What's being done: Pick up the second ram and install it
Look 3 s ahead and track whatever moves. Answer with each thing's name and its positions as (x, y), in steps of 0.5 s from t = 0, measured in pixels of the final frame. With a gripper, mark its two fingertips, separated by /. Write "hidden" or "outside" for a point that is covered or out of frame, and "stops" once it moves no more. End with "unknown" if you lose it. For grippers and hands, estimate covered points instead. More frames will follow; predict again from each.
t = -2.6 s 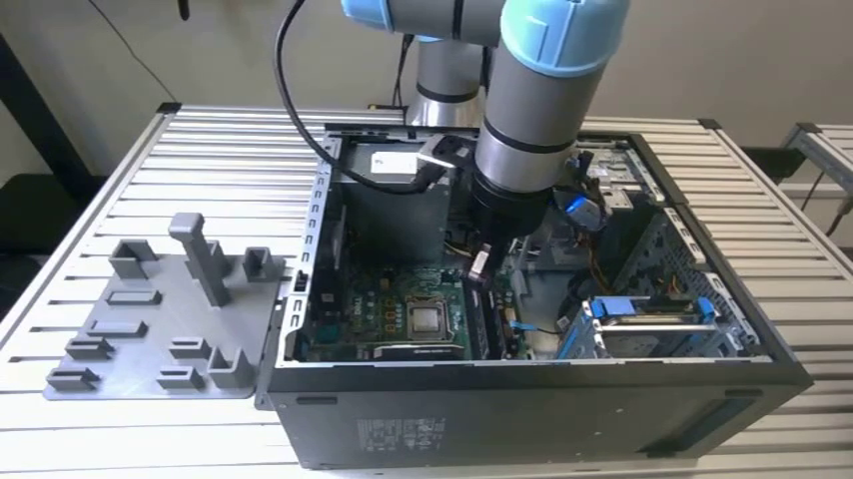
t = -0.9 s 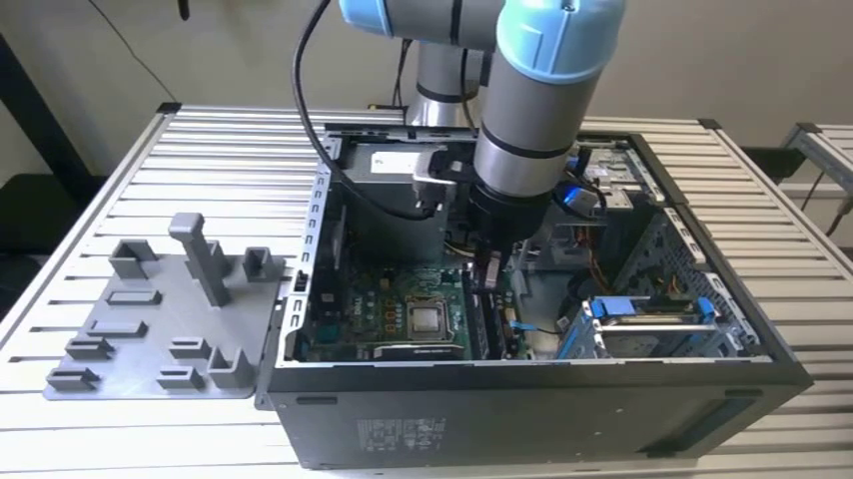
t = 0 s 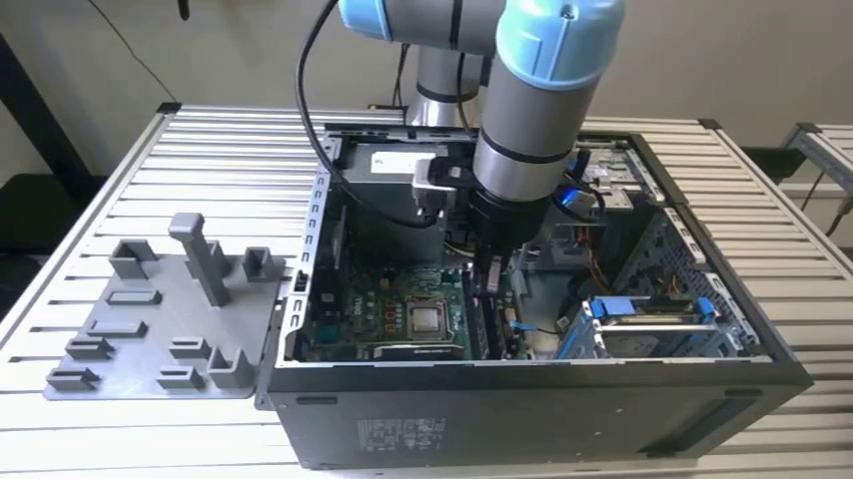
gripper: (480, 293)/(480, 293) (479, 297)/(479, 297) (478, 302)/(478, 302) (479, 295)/(479, 295) (482, 283)/(482, 284) (485, 274)/(485, 274) (485, 274)/(485, 274)

